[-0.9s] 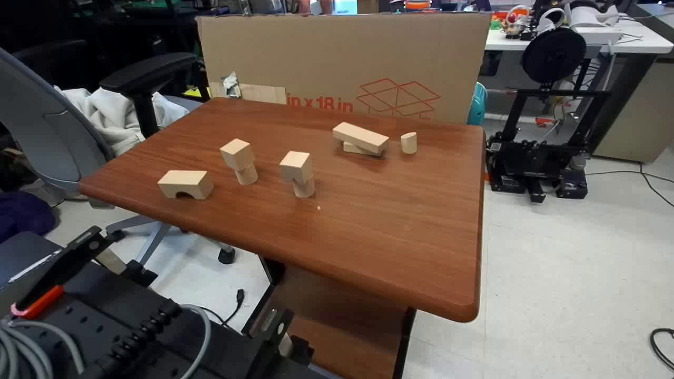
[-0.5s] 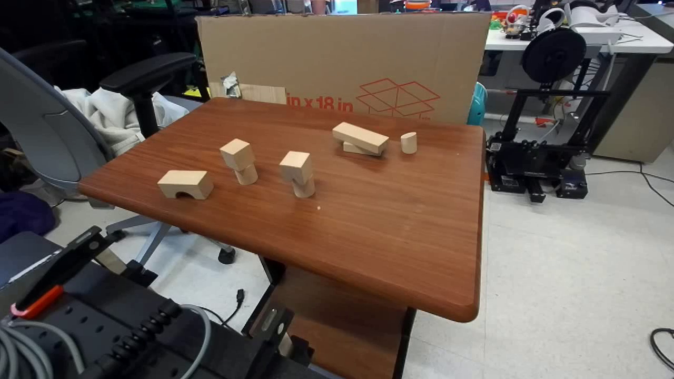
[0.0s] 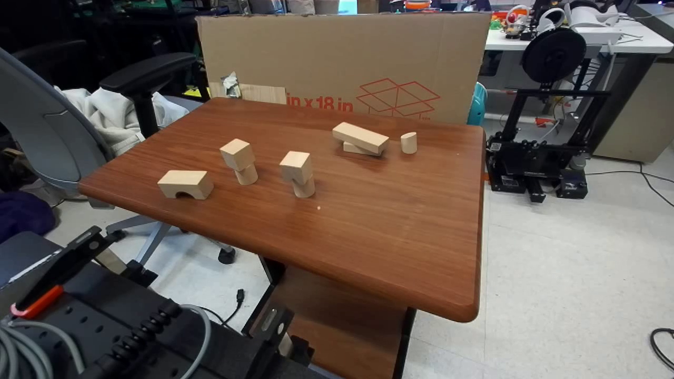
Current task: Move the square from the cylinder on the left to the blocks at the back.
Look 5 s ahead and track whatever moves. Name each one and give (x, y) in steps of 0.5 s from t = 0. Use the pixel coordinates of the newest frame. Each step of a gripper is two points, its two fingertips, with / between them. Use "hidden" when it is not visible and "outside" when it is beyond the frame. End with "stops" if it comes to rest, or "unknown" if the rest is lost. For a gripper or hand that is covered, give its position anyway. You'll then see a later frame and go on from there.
gripper: outside outside outside outside outside outside outside (85, 36)/(33, 22) (193, 95)/(139, 80) (221, 139)/(171, 121) (245, 158)/(197, 139)

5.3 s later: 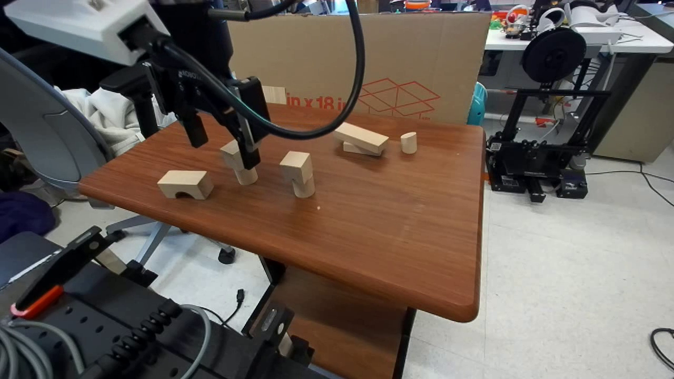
wooden cube: (237, 155) (236, 155) (223, 153) (230, 117) (275, 93) (333, 103) (354, 122) (364, 126) (364, 124) (357, 123) (347, 121)
gripper: (251, 164)/(203, 146) (259, 160)/(212, 147) (237, 153)/(219, 148) (235, 114)/(219, 109) (292, 90)/(273, 86) (349, 104)/(328, 99) (367, 127)/(347, 120) (376, 130)/(356, 123) (379, 125)/(359, 119) (367, 126)/(346, 119) (357, 111)/(312, 96)

